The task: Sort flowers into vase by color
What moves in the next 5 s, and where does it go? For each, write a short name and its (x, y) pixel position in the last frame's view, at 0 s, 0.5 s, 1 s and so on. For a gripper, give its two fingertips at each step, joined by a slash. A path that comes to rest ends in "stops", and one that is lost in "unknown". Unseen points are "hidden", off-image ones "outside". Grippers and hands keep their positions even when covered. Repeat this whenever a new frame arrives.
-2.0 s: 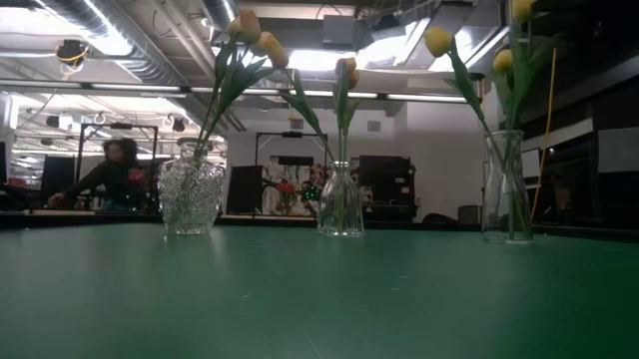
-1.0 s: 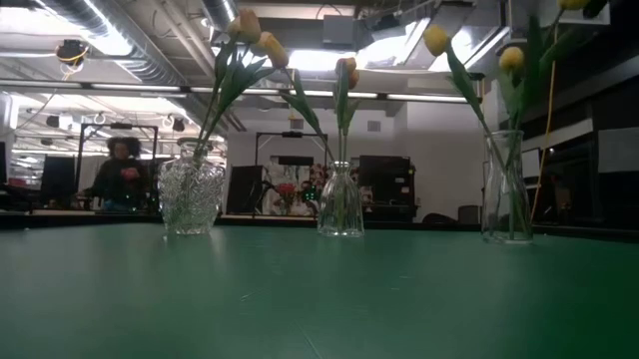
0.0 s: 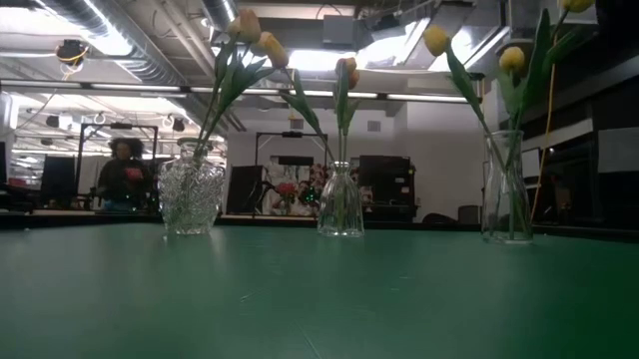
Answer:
smooth tall glass vase: (506, 188) (506, 188) (506, 188) (495, 189) (488, 189) stops
yellow tulip: (536, 86) (528, 87) (518, 89) (505, 92) (502, 94) (503, 94) (503, 94) (502, 94) (499, 94) (495, 94) (491, 95)
yellow tulip: (472, 105) (472, 105) (472, 105) (465, 110) (460, 114) stops
robot's left gripper: outside outside outside outside outside outside outside outside outside (112, 5)/outside (148, 54)/(129, 38)
robot's right gripper: outside outside outside/(530, 24) (561, 1)/(519, 53) outside/(535, 23) outside/(545, 49) (572, 34)/(524, 84) (550, 49)/(512, 92) (515, 74)/(497, 107) (509, 82)/(493, 112) (507, 100)/(491, 126)

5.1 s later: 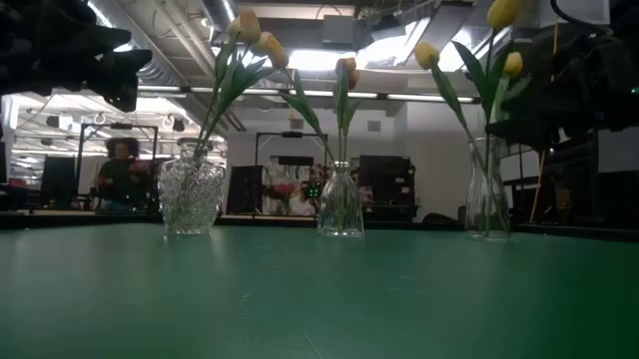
robot's left gripper: (148, 55)/(129, 38) (148, 64)/(128, 47) (148, 62)/(128, 46) (148, 62)/(128, 45) (148, 51)/(128, 34) (148, 48)/(128, 30) (150, 35)/(131, 17) stops
robot's right gripper: (505, 107)/(490, 131) (503, 103)/(492, 138) (507, 92)/(492, 130) (516, 83)/(493, 123) (518, 85)/(499, 115) (508, 97)/(506, 100) stops

